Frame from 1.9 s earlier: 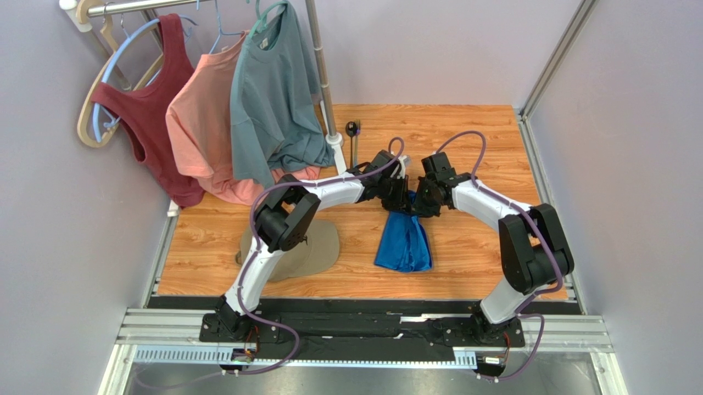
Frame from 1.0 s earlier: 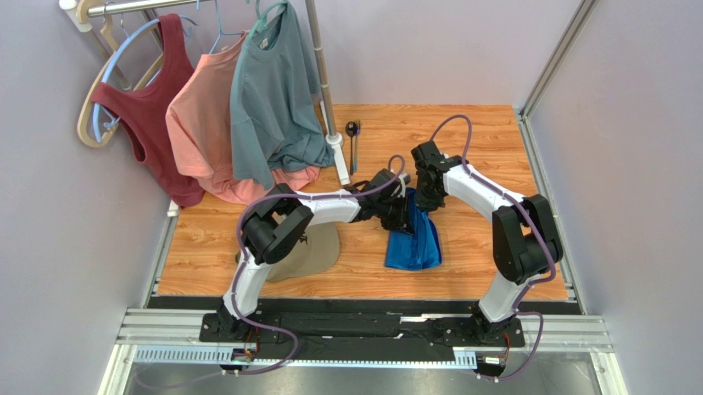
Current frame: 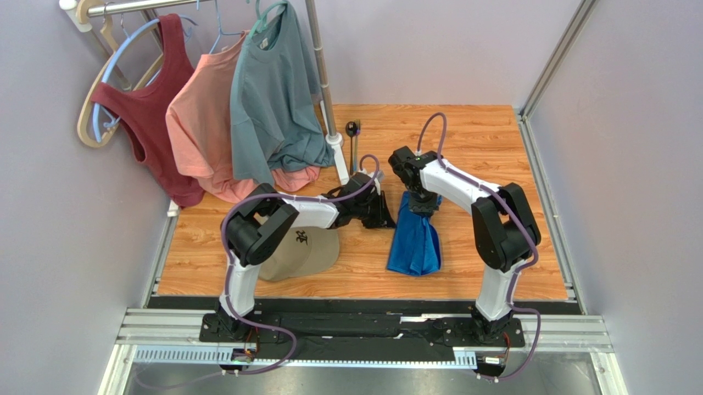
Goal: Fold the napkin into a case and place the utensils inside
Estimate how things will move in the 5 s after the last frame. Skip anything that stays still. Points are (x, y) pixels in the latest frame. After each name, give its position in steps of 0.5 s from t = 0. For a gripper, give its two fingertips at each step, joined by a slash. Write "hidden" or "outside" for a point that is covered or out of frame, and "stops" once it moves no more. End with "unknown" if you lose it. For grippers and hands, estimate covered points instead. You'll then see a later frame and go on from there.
blue satin napkin: (415, 236) (425, 240) (422, 244) (412, 249) (408, 250) (406, 251) (407, 251) (409, 252) (404, 259) (399, 261) (394, 255)
robot's left gripper: (396, 227)/(396, 227) (408, 233)/(408, 233) (391, 237)/(403, 239) (392, 235)/(405, 239) (381, 236)/(390, 238) (387, 228)/(408, 235) (389, 226)/(411, 231) (396, 224)/(416, 229) (412, 235)/(412, 235) (412, 247)/(412, 247) (407, 241)/(407, 241)
robot's right gripper: (428, 216)/(429, 216) (429, 220)/(430, 220) (416, 223)/(425, 223) (399, 220)/(415, 222) (401, 225)/(403, 226) (398, 228)/(401, 229) (402, 227)/(404, 228) (401, 225)/(403, 226) (398, 220)/(416, 225) (407, 211)/(432, 217) (409, 235)/(431, 243)

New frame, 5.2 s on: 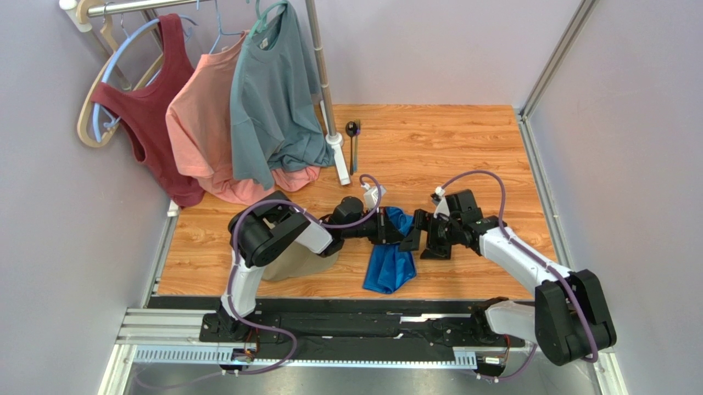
robot's left gripper: (406, 238)/(406, 238) (405, 236)/(405, 236) (395, 241)/(405, 241) (393, 243)/(401, 243) (391, 243)/(403, 244) (385, 250)/(397, 252) (388, 251)/(400, 253) (390, 251)/(399, 252) (389, 253)/(389, 253) stops
robot's right gripper: (399, 249)/(419, 256) (379, 261)/(398, 263) (373, 261)/(392, 263) (369, 259)/(386, 261) (397, 239)/(416, 246) (393, 231)/(411, 238) (381, 230)/(399, 238) (380, 224)/(397, 234) (382, 221)/(400, 232) (399, 222)/(412, 226) (397, 217)/(410, 221)

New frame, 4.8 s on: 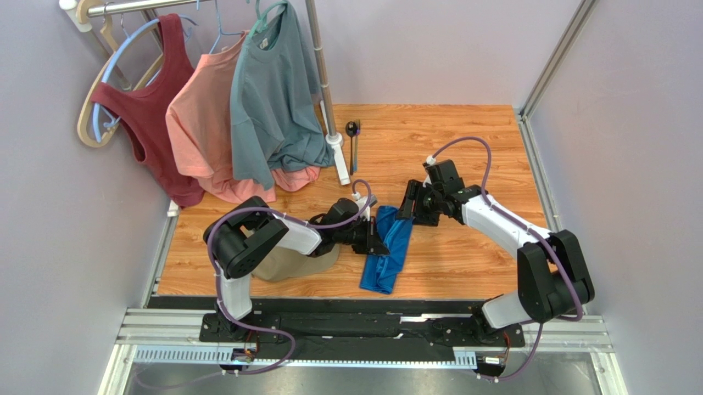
robot's left gripper: (389, 253)/(389, 253) (389, 253)/(389, 253) (389, 252)/(389, 252) (389, 252)/(389, 252) (390, 239)/(400, 239) (389, 242)/(389, 242) (388, 244)/(388, 244) (387, 244)/(389, 244) (379, 226)/(383, 226) stops
robot's right gripper: (397, 218)/(412, 222) (394, 216)/(405, 218) (396, 218)/(401, 218) (393, 219)/(393, 219) (389, 223)/(389, 223) (389, 216)/(394, 217) (394, 217)/(401, 219) (388, 225)/(399, 227) (393, 224)/(395, 225) (393, 219)/(394, 219) (385, 223)/(385, 223)

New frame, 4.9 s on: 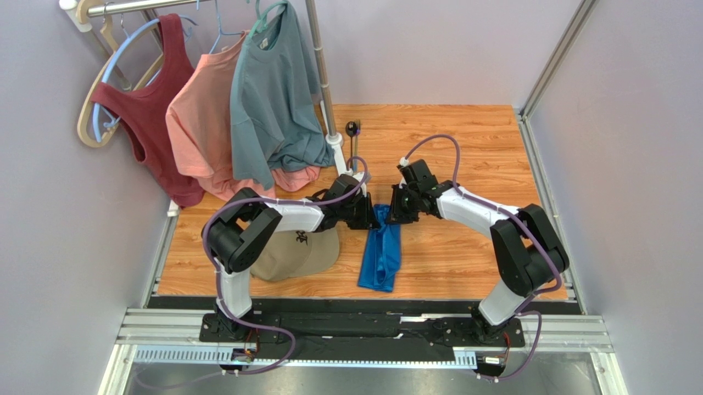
robot's left gripper: (379, 226)/(379, 226) (378, 227)/(379, 227) (365, 218)/(373, 218) (368, 212)/(379, 211) (370, 212)/(377, 212) (372, 213)/(372, 213) stops
robot's right gripper: (386, 222)/(386, 222) (380, 222)/(380, 222) (376, 224)/(377, 224) (376, 223)/(377, 223) (374, 223)/(376, 223) (373, 225)/(381, 226) (368, 227)/(378, 226) (368, 224)/(377, 223) (367, 226)/(374, 225) stops

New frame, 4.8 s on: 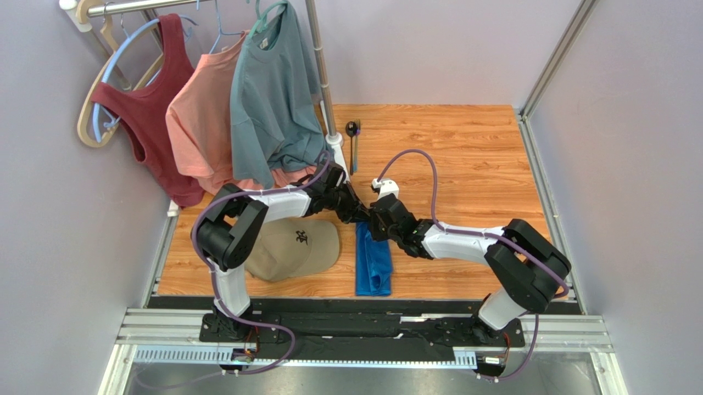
robot's left gripper: (374, 218)/(374, 218) (374, 218)/(374, 218) (374, 217)/(374, 217) (373, 218)/(373, 218) (373, 218)/(373, 218) (357, 208)/(364, 206) (357, 219)/(362, 220) (365, 225)/(372, 227) (372, 226)/(379, 229) stops
robot's right gripper: (370, 227)/(370, 227) (370, 228)/(372, 228) (367, 230)/(374, 228) (368, 228)/(375, 226) (371, 227)/(371, 227) (372, 229)/(372, 229) (378, 233)/(378, 233) (382, 231)/(382, 231) (381, 232)/(381, 232) (384, 237)/(384, 237) (386, 241)/(386, 241)

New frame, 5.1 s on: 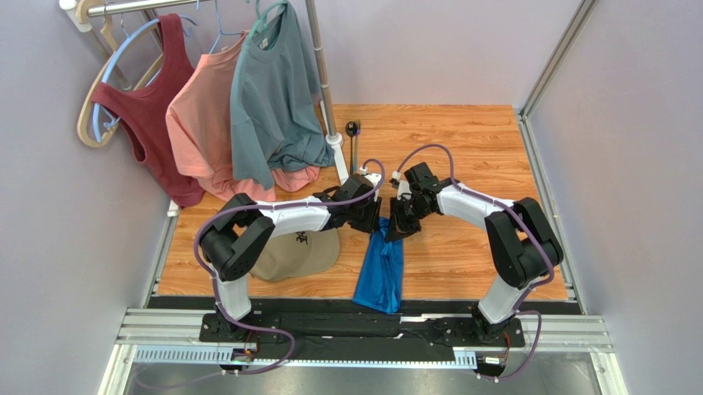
blue satin napkin: (380, 269) (380, 269) (380, 269) (381, 270) (381, 269) (382, 270) (381, 269) (378, 268) (375, 266) (372, 262) (368, 259)
robot's right gripper: (386, 241)/(386, 241) (386, 241)/(386, 241) (386, 241)/(386, 241) (386, 242)/(386, 242) (385, 241)/(385, 241) (387, 244)/(387, 244) (384, 242)/(384, 242) (378, 236)/(378, 236) (375, 233)/(375, 233) (371, 231)/(371, 231) (364, 226)/(364, 226)

